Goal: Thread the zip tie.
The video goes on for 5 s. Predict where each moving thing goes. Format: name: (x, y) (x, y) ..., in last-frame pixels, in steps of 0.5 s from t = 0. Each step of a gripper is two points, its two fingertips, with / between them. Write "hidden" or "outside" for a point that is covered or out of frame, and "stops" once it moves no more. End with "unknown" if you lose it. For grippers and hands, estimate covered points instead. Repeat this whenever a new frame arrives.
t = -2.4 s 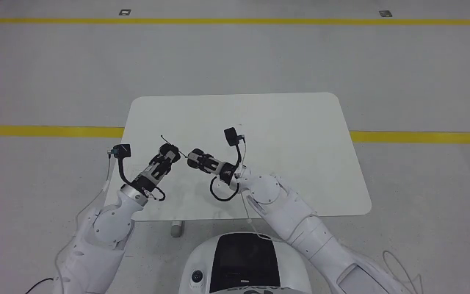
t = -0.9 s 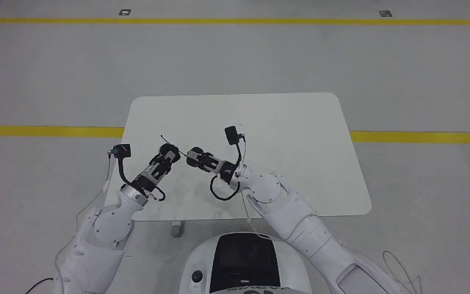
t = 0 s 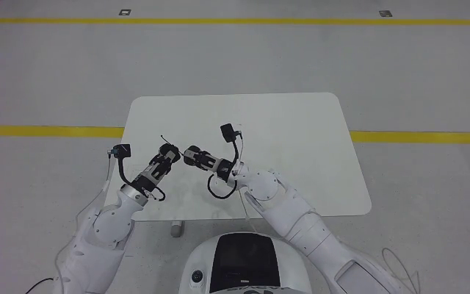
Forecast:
black zip tie: (173, 146) (173, 146) (173, 146) (176, 148) (177, 149) (178, 151) (182, 151) (188, 147) (198, 139) (207, 130) (207, 126)
black zip tie: (192, 157) (192, 157) (192, 157) (192, 157) (192, 157) (192, 157) (194, 156) (197, 154) (205, 148) (212, 143) (212, 140)
robot's left gripper: (176, 147)/(176, 147) (176, 147)/(176, 147) (176, 146)/(176, 146) (179, 149)/(179, 149) (179, 149)/(180, 149) (179, 149)/(181, 149) (162, 147)/(180, 146) (158, 143)/(179, 144) (157, 139)/(182, 144) (155, 137)/(190, 157) (155, 138)/(191, 163)
robot's right gripper: (184, 152)/(184, 152) (182, 151)/(182, 151) (184, 151)/(184, 152) (183, 152)/(183, 152) (184, 151)/(184, 151) (184, 152)/(184, 152) (185, 152)/(185, 152) (191, 146)/(191, 146) (198, 138)/(198, 138) (207, 137)/(207, 137) (208, 134)/(208, 135)

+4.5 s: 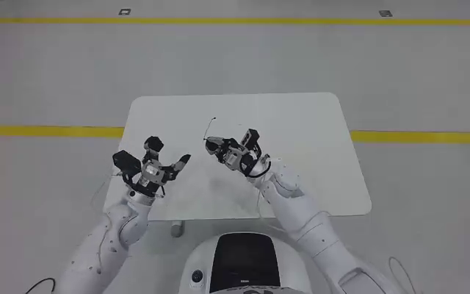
black zip tie: (207, 130) (207, 126) (203, 129) (200, 132) (197, 136) (197, 137) (196, 138) stops
black zip tie: (212, 143) (212, 140) (208, 142) (206, 145) (204, 147) (203, 149) (202, 150) stops
robot's left gripper: (155, 137)/(190, 157) (155, 138)/(191, 163) (161, 143)/(198, 170) (159, 142)/(198, 168) (159, 142)/(199, 167) (166, 143)/(195, 162) (176, 146)/(196, 160) (176, 147)/(194, 160) (177, 148)/(193, 159) (182, 150)/(192, 157) (186, 150)/(194, 156)
robot's right gripper: (207, 137)/(207, 137) (208, 134)/(208, 135) (201, 137)/(201, 137) (199, 139)/(199, 140) (198, 143)/(198, 143) (198, 144)/(198, 144) (198, 144)/(198, 144) (196, 146)/(196, 146) stops

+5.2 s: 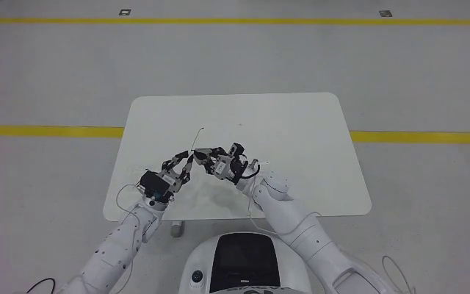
black zip tie: (195, 141) (196, 142) (197, 143) (193, 147) (191, 149) (190, 150) (187, 151) (183, 149) stops
robot's left gripper: (187, 150)/(193, 154) (190, 149)/(193, 151) (191, 150)/(191, 150) (188, 152)/(189, 152) (187, 154)/(187, 154) (185, 153)/(185, 153) (180, 151)/(181, 151) (175, 149)/(176, 149) stops

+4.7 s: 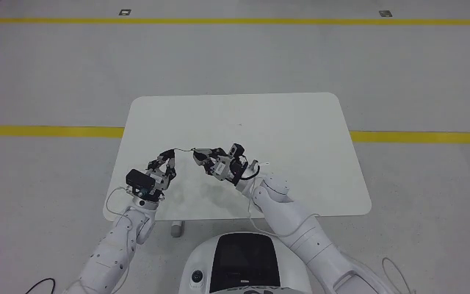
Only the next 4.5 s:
black zip tie: (181, 150) (183, 148) (184, 148) (184, 148) (196, 156) (197, 159) stops
robot's left gripper: (173, 149)/(173, 149) (174, 150)/(174, 150) (173, 150)/(174, 151) (173, 150)/(173, 150) (170, 149)/(171, 149) (165, 145)/(178, 152) (138, 137)/(184, 158) (121, 137)/(172, 159) (123, 140)/(173, 164) (123, 140)/(173, 164)
robot's right gripper: (194, 149)/(194, 149) (198, 144)/(198, 145) (199, 143)/(198, 144) (199, 143)/(199, 143) (201, 141)/(201, 141) (199, 144)/(199, 144) stops

